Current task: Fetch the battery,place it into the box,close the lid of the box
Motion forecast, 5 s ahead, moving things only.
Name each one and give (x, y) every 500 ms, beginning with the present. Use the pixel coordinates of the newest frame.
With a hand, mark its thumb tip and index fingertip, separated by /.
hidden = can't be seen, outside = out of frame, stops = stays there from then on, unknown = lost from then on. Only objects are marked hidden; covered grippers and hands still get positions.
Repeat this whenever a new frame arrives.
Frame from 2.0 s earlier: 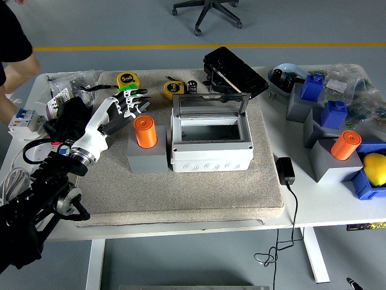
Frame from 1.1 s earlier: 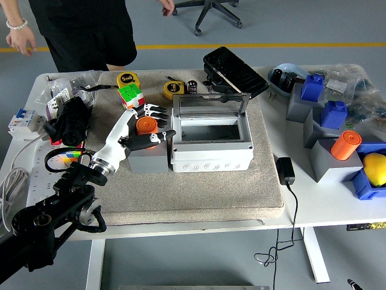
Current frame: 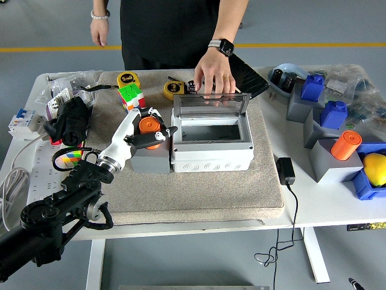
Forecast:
orange cylindrical battery: (150, 133) (153, 134) (161, 121) (193, 121) (220, 122) (216, 122) (208, 124) (204, 135) (219, 138) stops
left black and white robot hand: (177, 128)/(165, 127) (176, 124)/(166, 127) (183, 117)/(177, 114) (223, 123)/(212, 113) (252, 131)/(244, 114) (244, 134)/(238, 118) (238, 134)/(234, 117) (241, 141)/(247, 115) (262, 122)/(263, 92) (249, 98)/(247, 68) (239, 118)/(234, 92)
human hand with bead bracelet on the left: (104, 45)/(101, 47) (111, 52)/(108, 56) (112, 57)/(110, 60) (114, 59)/(111, 63) (112, 59)/(109, 63) (113, 60)/(110, 64) (114, 61)/(112, 66) stops

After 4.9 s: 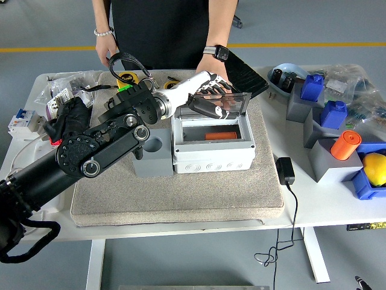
transparent box lid: (213, 105) (215, 112) (212, 127) stops
left black and white robot hand: (238, 115)/(233, 89) (242, 129)/(237, 101) (247, 147)/(242, 121) (231, 110)/(225, 90) (189, 72)/(183, 62) (163, 64)/(158, 59) (160, 72)/(155, 67) (156, 72)/(151, 65) (154, 69)/(150, 63) (152, 68)/(148, 62) (151, 68)/(147, 63)
human hand with smartwatch on the right: (198, 92)/(209, 109) (198, 91)/(208, 106) (200, 92)/(207, 105) (175, 76)/(186, 82) outside outside outside outside outside outside outside

